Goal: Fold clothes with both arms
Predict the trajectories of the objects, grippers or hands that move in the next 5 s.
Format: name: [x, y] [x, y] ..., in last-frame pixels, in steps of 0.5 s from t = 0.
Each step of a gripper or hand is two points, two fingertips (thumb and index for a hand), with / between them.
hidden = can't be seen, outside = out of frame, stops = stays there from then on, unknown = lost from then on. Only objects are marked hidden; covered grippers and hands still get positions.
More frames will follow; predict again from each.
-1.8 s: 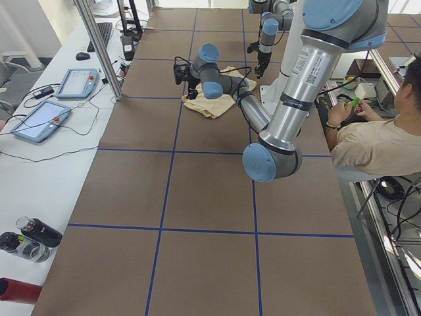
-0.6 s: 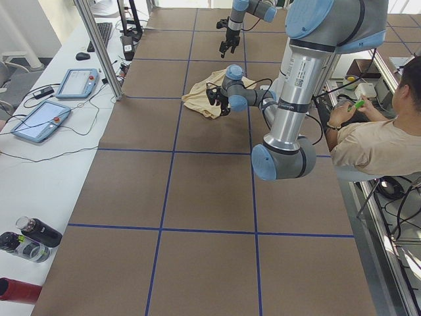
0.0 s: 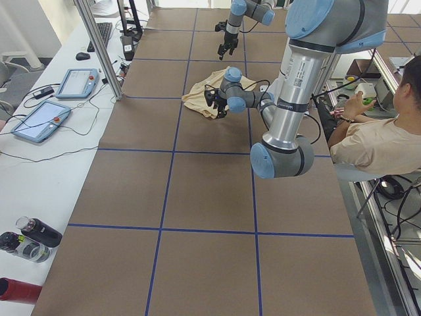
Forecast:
pale yellow garment: [218, 93] [217, 93] [217, 93] [215, 95] [205, 102] [196, 108] [194, 109] stops
hand on the left: [361, 93]/[359, 92] [360, 93]/[355, 91] [358, 92]/[351, 90] [357, 92]/[348, 90] [358, 94]/[350, 91] [359, 96]/[353, 93] [357, 92]/[350, 90] [356, 88]/[348, 87] [354, 86]/[345, 85] [352, 84]/[342, 84] [351, 84]/[341, 84]
hand on the right: [374, 101]/[365, 103] [372, 99]/[368, 98] [370, 97]/[370, 93] [370, 95]/[374, 89] [376, 96]/[379, 92] [381, 96]/[385, 94] [380, 97]/[384, 95] stops
robot's left gripper: [217, 118]/[214, 109] [216, 119]/[213, 111] [214, 117]/[213, 114] [204, 116]/[204, 115] [180, 118]/[180, 118] [160, 116]/[160, 116] [154, 116]/[154, 113] [159, 121]/[160, 111] stops
robot's right gripper: [221, 60]/[230, 55] [221, 61]/[230, 56] [221, 62]/[229, 57] [221, 62]/[229, 57] [220, 62]/[229, 57] [218, 66]/[227, 61] [218, 74]/[226, 69] [224, 85]/[234, 83] [223, 94]/[234, 95] stops

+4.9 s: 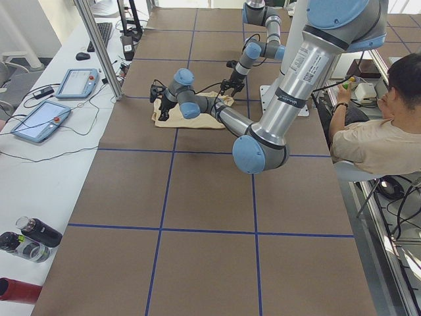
pale yellow garment: [192, 111] [192, 111] [192, 111] [192, 111] [193, 111] [194, 110] [197, 108] [199, 107] stops
hand on the right: [378, 99]/[382, 97] [380, 97]/[384, 94] [382, 94]/[385, 91] [381, 91]/[384, 88] [370, 88]/[373, 83] [360, 87]/[362, 81] [351, 87]/[350, 81] [345, 86]/[342, 81] stops
robot's left gripper: [160, 120]/[160, 111] [160, 120]/[160, 110] [160, 120]/[160, 110] [160, 121]/[160, 111] [161, 120]/[161, 110] [175, 110]/[174, 99] [213, 106]/[207, 91] [230, 116]/[221, 102] [232, 120]/[223, 108] [234, 125]/[226, 114] [235, 125]/[229, 116]
robot's right gripper: [222, 95]/[232, 96] [223, 96]/[233, 97] [225, 97]/[231, 98] [227, 98]/[228, 98] [228, 96]/[228, 96] [232, 90]/[232, 90] [234, 90]/[235, 90] stops

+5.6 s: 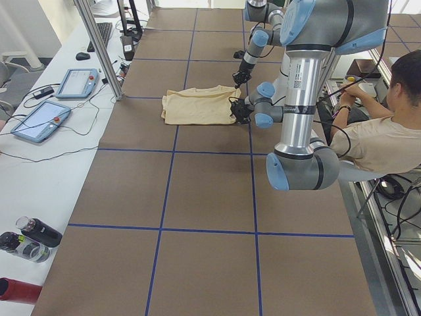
pale yellow garment: [201, 106] [201, 106] [202, 105] [203, 105] [205, 105] [205, 106] [201, 107] [197, 108] [194, 108] [191, 109] [189, 109]
robot's left gripper: [235, 123]/[231, 116] [233, 118]/[233, 118] [240, 109]/[239, 108] [247, 96]/[246, 96] [234, 96]/[233, 96] [213, 100]/[213, 100] [197, 106]/[196, 106] [187, 112]/[187, 111] [179, 117]/[178, 116] [164, 123]/[163, 121] [159, 125]/[153, 113]
robot's right gripper: [236, 89]/[236, 89] [236, 89]/[236, 89] [238, 87]/[239, 87] [240, 74]/[241, 74] [224, 72]/[224, 72] [210, 76]/[210, 76] [198, 81]/[198, 81] [188, 84]/[189, 84] [181, 87]/[182, 87] [166, 87]/[171, 86] [157, 80]/[170, 78]

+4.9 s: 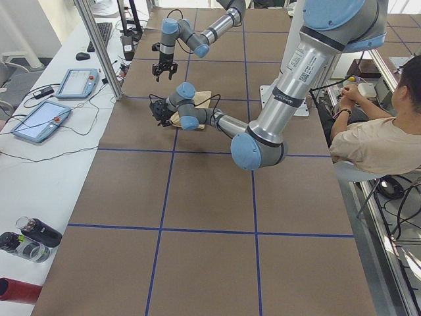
robot's left gripper: [158, 125]/[154, 116] [158, 127]/[154, 111] [153, 145]/[155, 129] [146, 179]/[156, 161] [152, 203]/[164, 183] [173, 216]/[184, 195] [190, 217]/[199, 195] [190, 215]/[198, 192] [185, 209]/[193, 187] stops
robot's right gripper: [158, 81]/[170, 79] [159, 69]/[171, 67] [167, 48]/[176, 44] [183, 29]/[189, 24] [200, 15]/[202, 10] [208, 11]/[209, 7] [213, 10]/[213, 6] stops

